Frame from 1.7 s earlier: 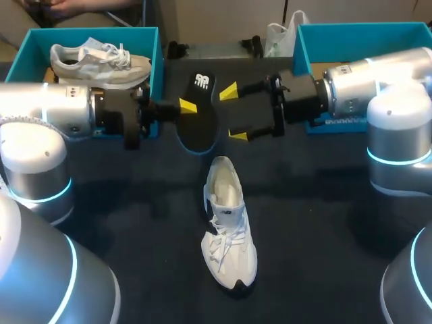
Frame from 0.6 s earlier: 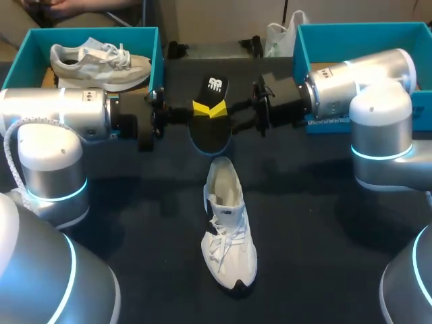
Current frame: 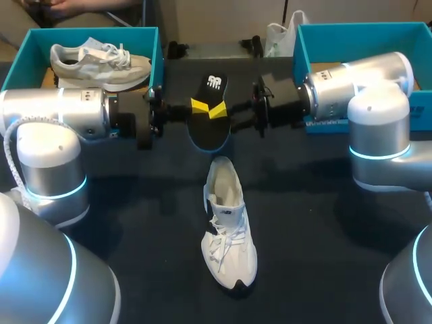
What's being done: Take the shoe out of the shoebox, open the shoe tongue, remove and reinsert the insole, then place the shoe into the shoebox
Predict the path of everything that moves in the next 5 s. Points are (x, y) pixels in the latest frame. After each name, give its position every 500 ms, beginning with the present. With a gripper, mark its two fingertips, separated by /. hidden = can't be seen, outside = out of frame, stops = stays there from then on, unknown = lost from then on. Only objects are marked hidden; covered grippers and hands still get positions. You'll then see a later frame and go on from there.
black insole: (209, 114) (209, 113) (209, 111) (209, 110) (215, 109) (224, 106) (228, 104) (233, 108) (234, 110) stops
robot's left gripper: (208, 110)/(207, 112) (208, 108)/(208, 110) (208, 107)/(208, 108) (208, 106)/(208, 108) (202, 103)/(200, 118) (197, 98)/(187, 128) (188, 101)/(177, 138) (190, 109)/(179, 145) (190, 119)/(179, 153) (187, 125)/(178, 156) (187, 127)/(178, 158)
robot's right gripper: (210, 118)/(212, 127) (209, 118)/(211, 124) (209, 118)/(210, 122) (209, 119)/(209, 120) (216, 118)/(216, 119) (222, 117)/(222, 118) (229, 116)/(229, 117) (233, 122)/(233, 122) (232, 124)/(232, 125) (237, 129)/(237, 129) (237, 129)/(237, 129)

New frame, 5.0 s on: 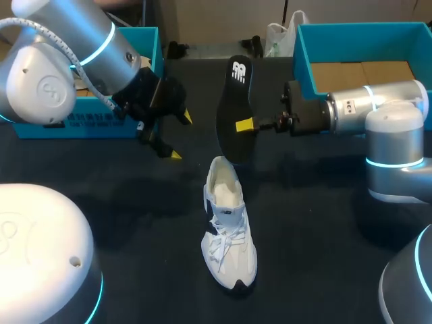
black insole: (236, 111) (238, 114) (240, 117) (240, 118) (235, 120) (232, 121) (228, 125) (226, 129) (225, 132) (223, 140) (225, 155)
robot's left gripper: (187, 127)/(178, 158) (181, 141)/(173, 171) (184, 152)/(177, 181) (189, 158)/(183, 185) (194, 168)/(189, 196) (196, 172)/(191, 200) stops
robot's right gripper: (237, 129)/(237, 129) (240, 135)/(240, 135) (239, 140)/(239, 140) (239, 143)/(239, 143) (233, 145)/(233, 144) (230, 147)/(230, 146) (222, 149)/(222, 148) (226, 155)/(226, 155) (226, 159)/(226, 158) (224, 166)/(224, 165) (225, 178)/(225, 178)

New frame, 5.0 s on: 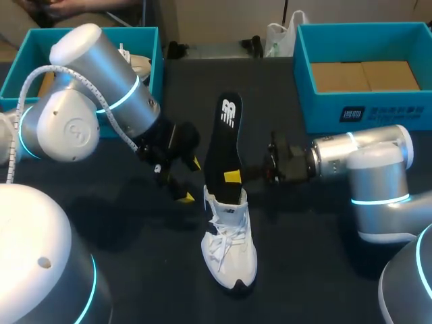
black insole: (225, 155) (222, 157) (220, 159) (219, 158) (219, 157) (220, 157) (220, 157) (220, 158) (221, 168) (223, 183) (224, 185)
robot's right gripper: (225, 178)/(225, 178) (225, 189)/(225, 188) (221, 185)/(221, 183) (222, 182)/(221, 179) (222, 182)/(220, 178) (219, 180)/(218, 175) (215, 169)/(214, 164) (211, 160)/(211, 159) (214, 172)/(213, 171) (216, 189)/(216, 188) (215, 191)/(215, 189)

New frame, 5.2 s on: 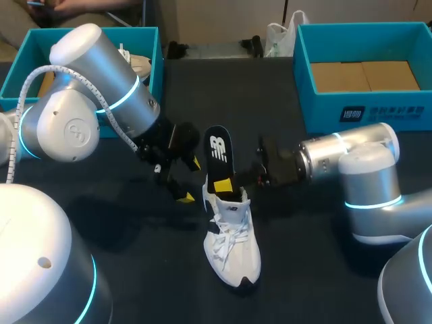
black insole: (224, 185) (224, 186) (225, 188) (227, 205) (227, 205) (228, 208) (229, 215) (229, 216) (229, 218) stops
robot's right gripper: (215, 188)/(214, 185) (212, 174)/(212, 170) (213, 167)/(213, 166) (214, 188)/(214, 188) (212, 186)/(212, 183) (212, 175)/(212, 175) (214, 189)/(214, 189) (210, 179)/(211, 175) (212, 186)/(212, 186) (210, 181)/(211, 178) (220, 172)/(221, 170)

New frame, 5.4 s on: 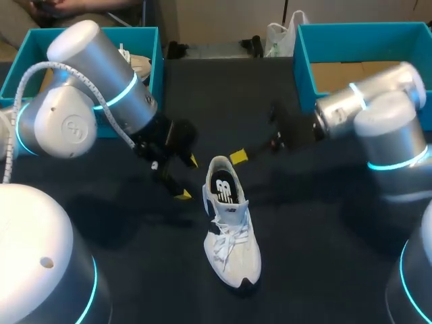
robot's left gripper: (192, 169)/(187, 196) (161, 139)/(154, 166) (125, 104)/(116, 129) (123, 101)/(114, 126) (89, 81)/(68, 105) stops
robot's right gripper: (232, 161)/(235, 160) (247, 139)/(250, 140) (233, 136)/(233, 136) (234, 139)/(234, 139) (218, 155)/(218, 155) (219, 157)/(219, 157) (221, 173)/(221, 173) (227, 176)/(227, 176) (228, 188)/(228, 188) (233, 194)/(233, 194) (231, 197)/(231, 197)

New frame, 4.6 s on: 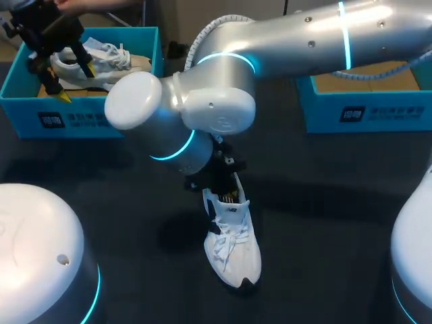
robot's right gripper: (235, 195)/(235, 195) (232, 194)/(232, 194) (233, 196)/(233, 196) (232, 191)/(232, 191) (231, 194)/(231, 194) (222, 191)/(222, 191) (225, 198)/(225, 198) (225, 194)/(225, 194) (222, 201)/(235, 198) (209, 206)/(244, 198) (210, 208)/(246, 199)

